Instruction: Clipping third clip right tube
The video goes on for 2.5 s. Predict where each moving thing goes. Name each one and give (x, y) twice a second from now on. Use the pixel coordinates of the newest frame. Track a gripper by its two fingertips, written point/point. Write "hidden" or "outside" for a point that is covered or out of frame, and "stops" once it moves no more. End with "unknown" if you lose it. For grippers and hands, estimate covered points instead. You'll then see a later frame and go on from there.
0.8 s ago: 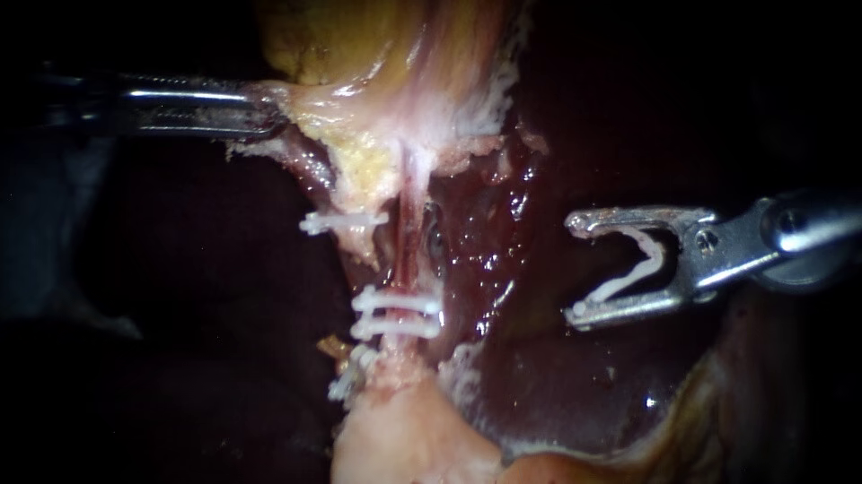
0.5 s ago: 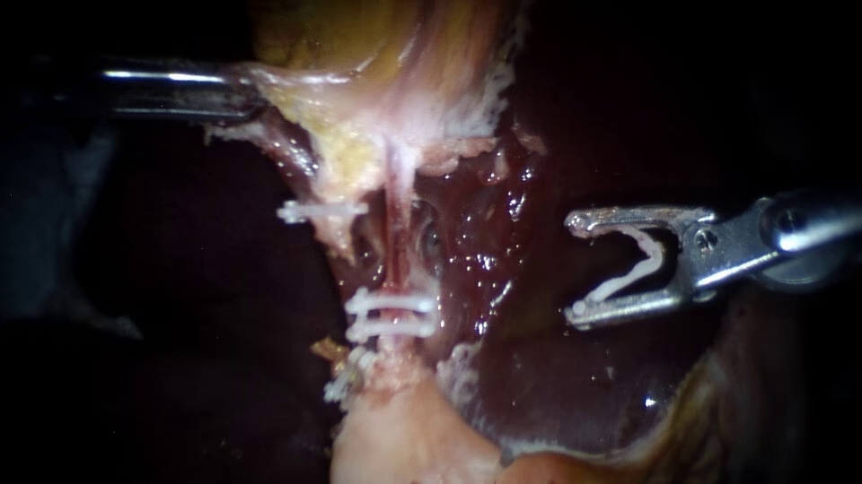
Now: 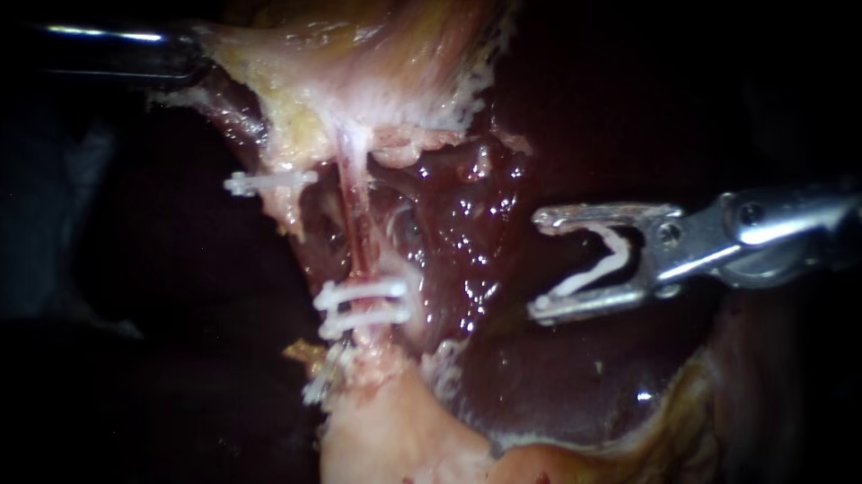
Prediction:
white surgical clip: (590, 258) (485, 241) (392, 227) (355, 226) (353, 227) (350, 215)
right gripper: (535, 218)/(531, 312) (436, 204)/(424, 287) (348, 195)/(329, 266) (308, 199)/(294, 263) (295, 198)/(288, 265) (285, 200)/(287, 238)

